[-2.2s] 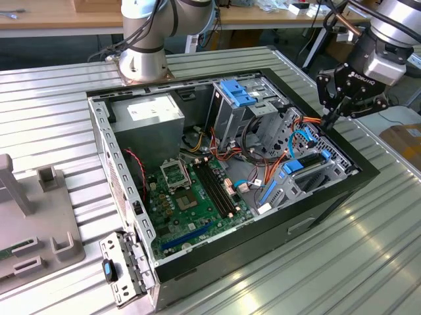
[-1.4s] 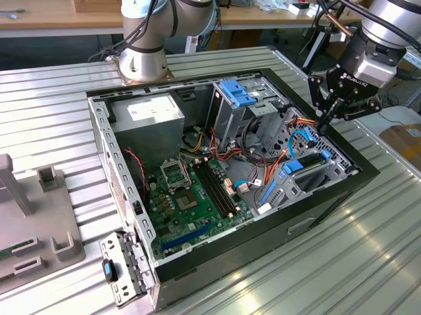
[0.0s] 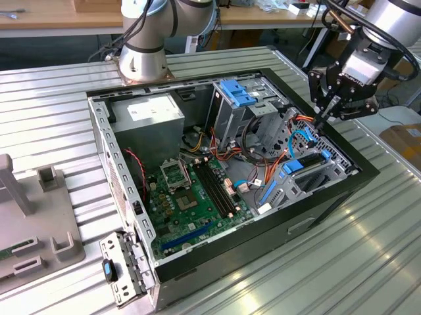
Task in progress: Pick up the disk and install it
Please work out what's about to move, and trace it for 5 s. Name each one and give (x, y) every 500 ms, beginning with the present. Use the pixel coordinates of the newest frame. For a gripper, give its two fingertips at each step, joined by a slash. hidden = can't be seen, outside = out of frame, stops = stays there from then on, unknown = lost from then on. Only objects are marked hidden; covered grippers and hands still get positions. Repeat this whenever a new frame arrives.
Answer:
gripper: (317, 122)/(320, 124) (317, 122)/(320, 124) (313, 116)/(315, 118) (311, 112)/(313, 115) (312, 113)/(314, 115) (314, 113)/(316, 115) (320, 118)/(322, 120) (322, 121)/(324, 124) (323, 127)/(325, 129) (319, 131)/(321, 134) (319, 132)/(321, 135)

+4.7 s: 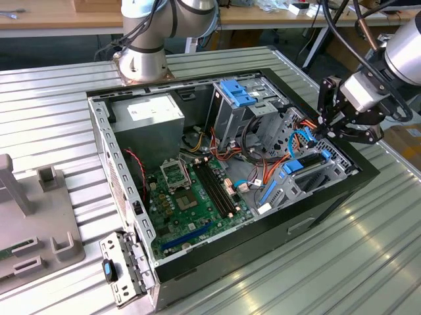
multicolored SATA power cable: (293, 141) (293, 143) (293, 144) (293, 146) (292, 147) (292, 149) stops
gripper: (318, 132)/(320, 134) (320, 133)/(322, 136) (321, 137)/(323, 140) (319, 140)/(321, 143) (317, 143)/(319, 146) (316, 144)/(318, 147) (315, 147)/(317, 150) (316, 149)/(318, 152) stops

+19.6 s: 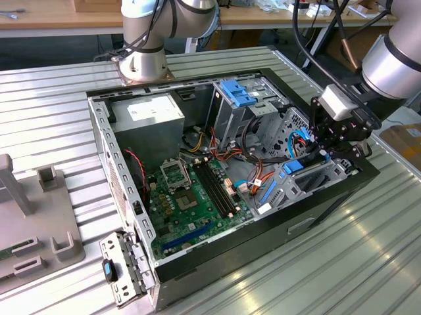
gripper: (312, 151)/(314, 154) (312, 152)/(314, 155) (312, 153)/(313, 156) (311, 154)/(313, 157) (311, 154)/(313, 157) (310, 153)/(314, 159) (310, 150)/(316, 158) (318, 139)/(324, 148) (319, 137)/(326, 146) (317, 137)/(324, 146) (311, 134)/(318, 142)

